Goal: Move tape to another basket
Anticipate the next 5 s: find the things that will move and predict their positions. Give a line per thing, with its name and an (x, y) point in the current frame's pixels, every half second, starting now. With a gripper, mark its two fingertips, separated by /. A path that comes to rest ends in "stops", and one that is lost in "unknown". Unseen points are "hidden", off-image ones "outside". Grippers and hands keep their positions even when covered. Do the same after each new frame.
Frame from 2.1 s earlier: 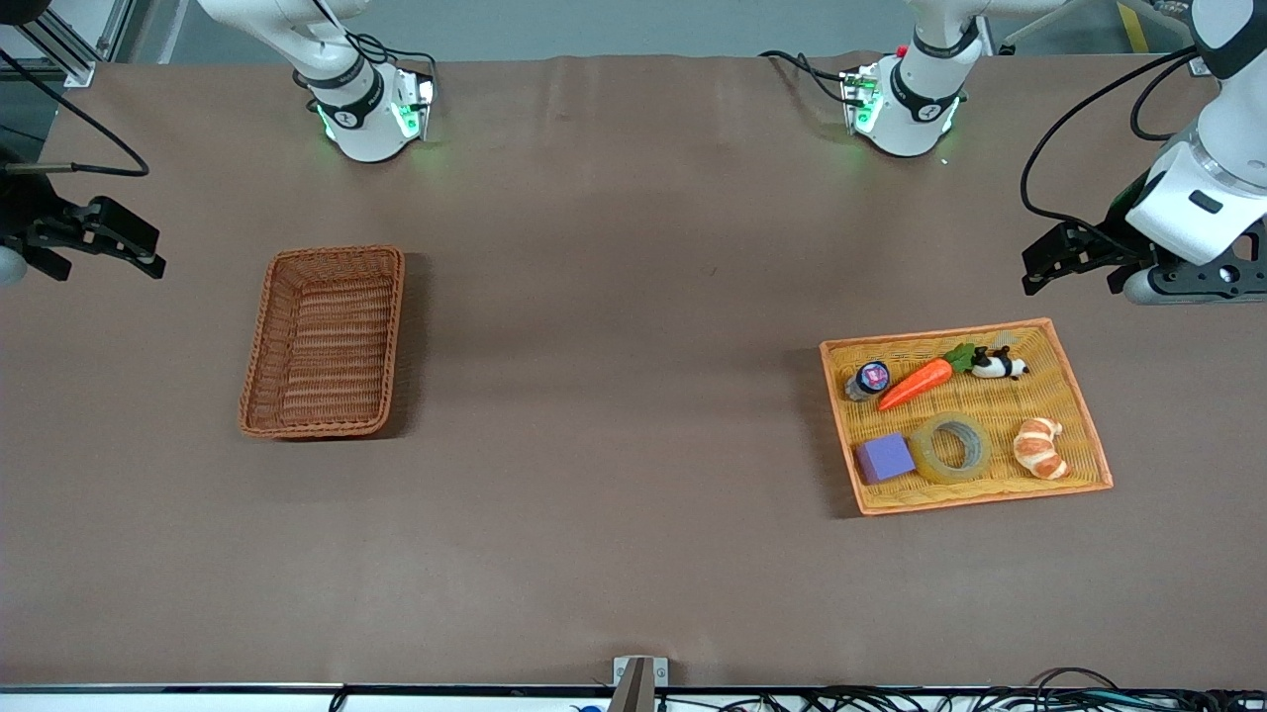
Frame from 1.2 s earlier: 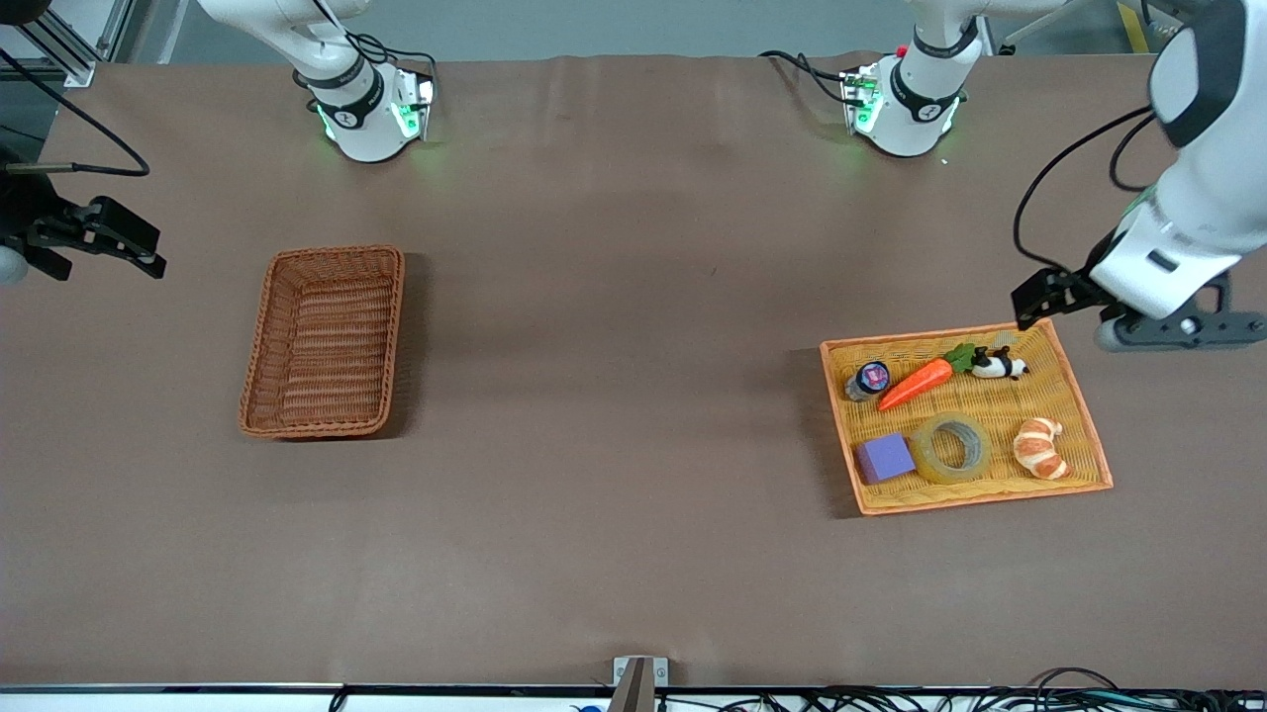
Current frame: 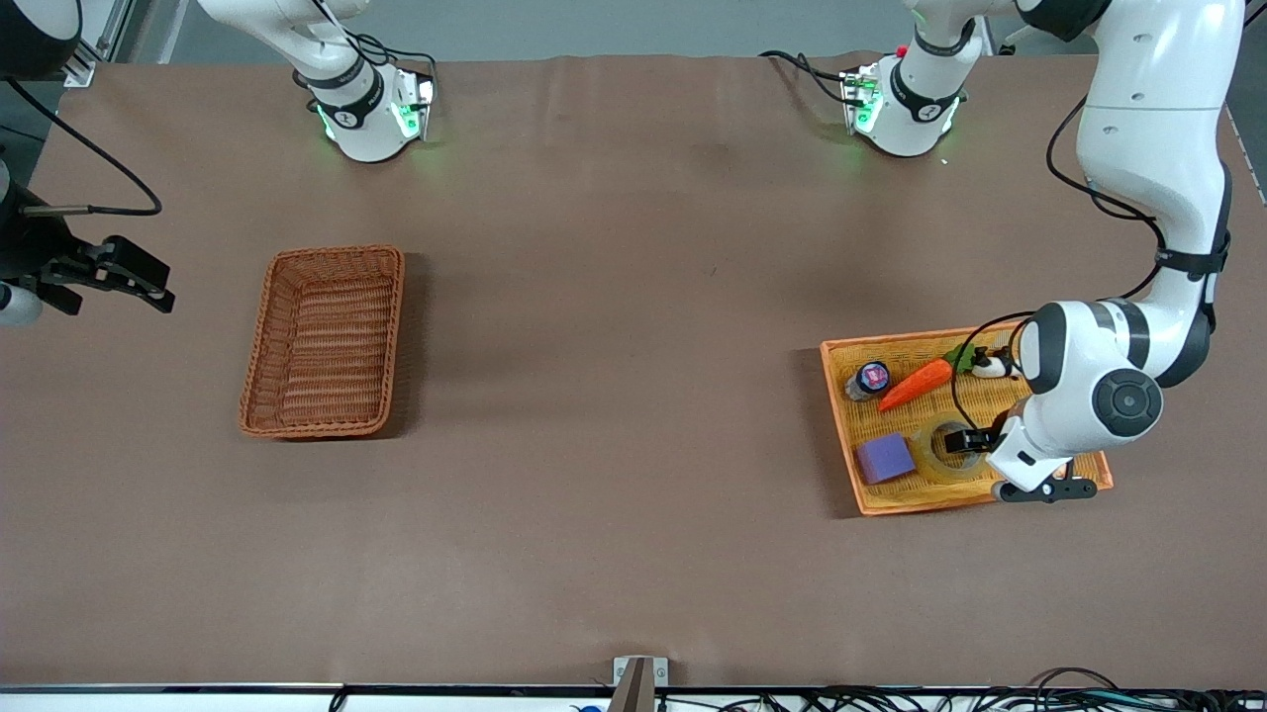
yellow tape roll: (950, 447) (950, 447) (951, 451) (956, 416) (800, 375) (686, 355) hidden hidden hidden (568, 356) (568, 356)
robot's left gripper: (954, 447)/(1009, 443) (957, 452)/(990, 450) (976, 449)/(989, 448) (986, 420)/(1001, 420) (822, 376)/(836, 378) (704, 358)/(717, 360) (624, 362)/(636, 366) (593, 355)/(604, 360) (569, 364)/(599, 378) (641, 384)/(704, 399) (819, 393)/(896, 393)
robot's right gripper: (82, 307)/(167, 305) (79, 307)/(164, 305) (79, 307)/(164, 306) (80, 306)/(165, 304) (81, 307)/(166, 305) (81, 313)/(166, 312) (81, 313)/(166, 312) (83, 311)/(168, 309) (97, 308)/(180, 305) (198, 325)/(275, 317) (415, 342)/(478, 334)

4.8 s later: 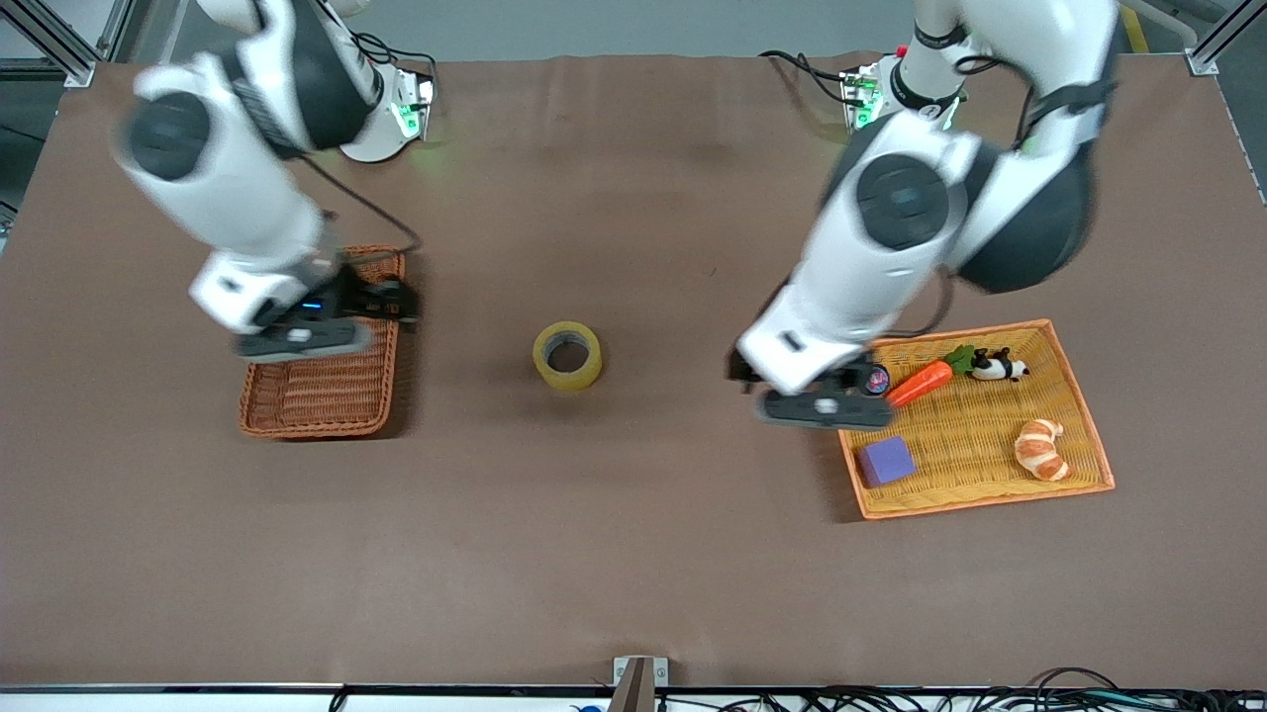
yellow tape roll: (568, 356) (568, 356) (568, 356) (568, 356) (568, 356) (565, 359) (470, 361) (356, 349) (338, 340) (345, 332) (347, 332)
robot's left gripper: (747, 385)/(820, 391) (894, 397)/(973, 390) (1005, 393)/(1086, 385) (1030, 357)/(1112, 356) (1030, 324)/(1109, 326) (1027, 324)/(1105, 325) (1028, 323)/(1106, 323) (1024, 314)/(1103, 315) stops
robot's right gripper: (336, 336)/(405, 327) (467, 358)/(525, 351) (505, 368)/(557, 359) (511, 372)/(561, 361) (526, 373)/(557, 367) (534, 372)/(546, 371) (444, 366)/(459, 366) (296, 360)/(312, 358) (306, 340)/(319, 338) (309, 338)/(322, 337) (296, 343)/(325, 338)

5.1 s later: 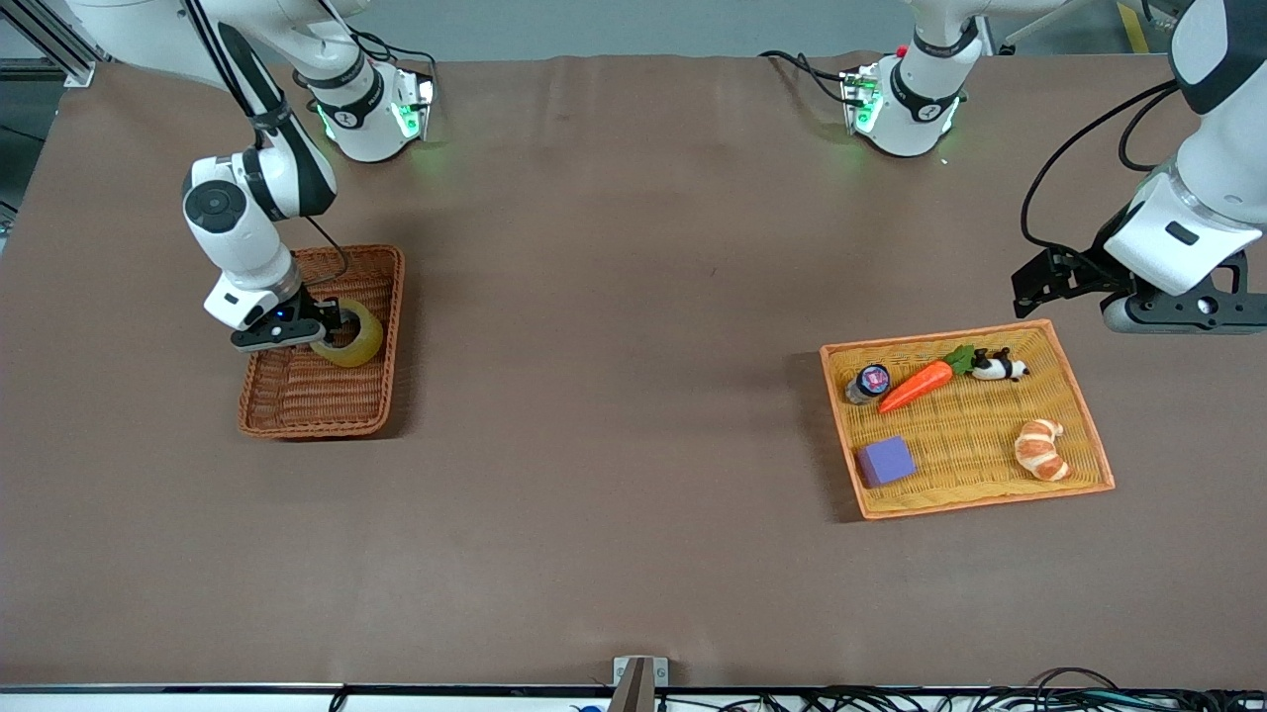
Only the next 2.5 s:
robot's right gripper: (292, 344)/(326, 338) (242, 367)/(302, 359) (203, 364)/(272, 359) (156, 317)/(235, 316) (68, 263)/(156, 268) (81, 272)/(169, 271)

